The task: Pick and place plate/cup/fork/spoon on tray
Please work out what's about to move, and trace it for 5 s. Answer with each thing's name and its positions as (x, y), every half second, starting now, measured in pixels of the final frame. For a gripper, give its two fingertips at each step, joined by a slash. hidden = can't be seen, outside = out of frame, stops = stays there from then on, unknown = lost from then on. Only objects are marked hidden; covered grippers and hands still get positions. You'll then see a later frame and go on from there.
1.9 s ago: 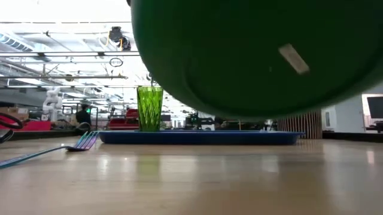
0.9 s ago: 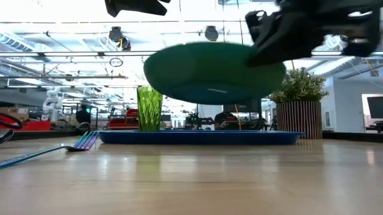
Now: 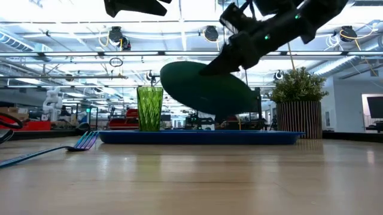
green plate: (209, 88) (203, 99) (200, 105) (198, 111) (195, 116) (192, 122) (191, 127) stops
robot's left gripper: (166, 12)/(170, 1) (167, 20)/(172, 12) (165, 23)/(170, 17) (166, 23)/(171, 16) (167, 24)/(172, 18) (172, 15)/(179, 7) (169, 8)/outside (151, 0)/outside (75, 69)/(86, 55) (43, 125)/(59, 120) (56, 139)/(72, 137)
robot's right gripper: (201, 74)/(201, 74) (194, 89)/(194, 89) (194, 96)/(194, 96) (195, 113)/(195, 113) (193, 115)/(193, 115) (194, 121)/(193, 118) (205, 81)/(204, 80) (233, 58)/(234, 61) (242, 46)/(243, 54) (243, 41)/(243, 50) (244, 41)/(243, 50)

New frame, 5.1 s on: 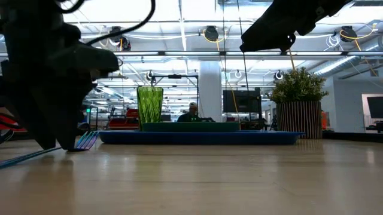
iridescent metal fork: (51, 150) (57, 149) (62, 148) (71, 127) (110, 53) (153, 18) (175, 20) (183, 25) (194, 31) (202, 32) (204, 33)
robot's left gripper: (52, 147)/(68, 146) (65, 149)/(82, 147) (68, 154)/(73, 155) (82, 137)/(83, 137) (144, 30)/(144, 29) outside outside outside (202, 15)/(202, 15) (207, 12)/(208, 11) (208, 11)/(211, 8)
robot's right gripper: (244, 41)/(243, 50) (244, 41)/(243, 49) (243, 33)/(242, 43) (242, 28)/(241, 38) (233, 22)/(233, 33) (212, 13)/(213, 24) (200, 14)/(201, 23) (193, 33)/(197, 41) (190, 45)/(195, 53) (191, 53)/(195, 59) (194, 64)/(194, 64)

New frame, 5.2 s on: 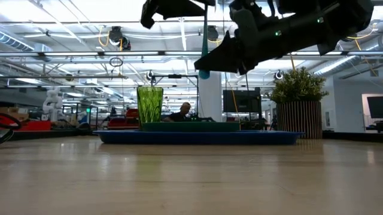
iridescent metal fork: (205, 35) (222, 27) (245, 15) (250, 2) hidden hidden hidden hidden hidden hidden hidden
robot's left gripper: (204, 11)/(213, 2) (196, 2)/outside outside (218, 17)/outside (235, 26)/(253, 6) (246, 14)/outside (253, 7)/(253, 7) (243, 21)/(243, 21) (217, 52)/(217, 52) (232, 56)/(232, 56) (230, 57)/(230, 57)
robot's right gripper: (197, 67)/(197, 67) (215, 51)/(215, 51) (236, 24)/(236, 24) outside outside outside outside outside/(238, 5) outside/(245, 3) (241, 7)/(246, 17) (241, 12)/(244, 17)

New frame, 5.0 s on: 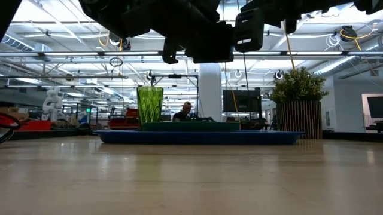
iridescent metal fork: hidden hidden (237, 33) (248, 52) (248, 73) (257, 104) (252, 120) (252, 125) (251, 126) (250, 130) (250, 132)
robot's left gripper: (230, 57)/(230, 57) (230, 57)/(231, 57) (232, 58)/(242, 57) (213, 22)/(223, 19) (191, 8)/(198, 4) (191, 2)/outside outside outside outside outside outside
robot's right gripper: (241, 12)/(244, 17) (241, 13)/(241, 14) (241, 16)/(241, 17) (248, 39)/(248, 39) (247, 65)/(247, 65) (255, 96)/(255, 96) (249, 122)/(249, 122) (251, 124)/(251, 124) (248, 122)/(248, 122) (244, 134)/(245, 134) (245, 135)/(247, 135)

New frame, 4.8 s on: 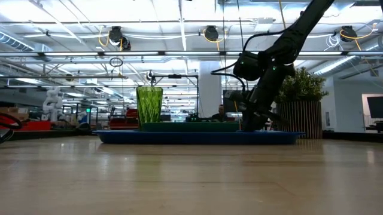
robot's left gripper: outside outside outside outside outside (160, 18)/(166, 12) (160, 22)/(167, 16) (160, 23)/(167, 17) (160, 23)/(167, 17) (137, 50)/(145, 45) (28, 123)/(43, 120)
robot's right gripper: (245, 135)/(245, 135) (243, 134)/(249, 136) (248, 121)/(256, 124) (264, 112)/(269, 114) (260, 122)/(260, 122) (263, 129)/(263, 128) (259, 136)/(259, 136) (257, 138)/(257, 138) (255, 131)/(255, 131) (256, 103)/(256, 103) (260, 101)/(260, 101)

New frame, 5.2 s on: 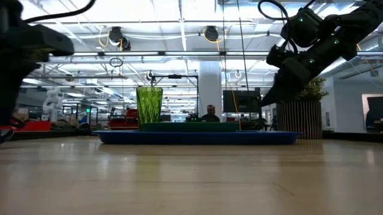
iridescent metal spoon: (5, 137) (5, 137) (8, 139) (12, 140) (56, 103) (130, 69) (204, 35) (222, 32) (226, 32) (235, 27) (242, 23)
robot's left gripper: outside/(1, 124) outside outside outside (80, 96)/(80, 96) (163, 28)/(164, 28) (216, 13)/(216, 12) (224, 21)/(224, 20) (227, 19)/(228, 19) (234, 14)/(240, 9) (219, 13)/(230, 3)
robot's right gripper: (261, 102)/(261, 102) (262, 103)/(262, 103) (262, 103)/(262, 103) (261, 102)/(261, 102) (246, 74)/(246, 74) (240, 34)/(239, 40) (231, 47)/(229, 57) (224, 55)/(221, 65) (220, 56)/(219, 64) (222, 56)/(222, 57) (244, 30)/(244, 30)

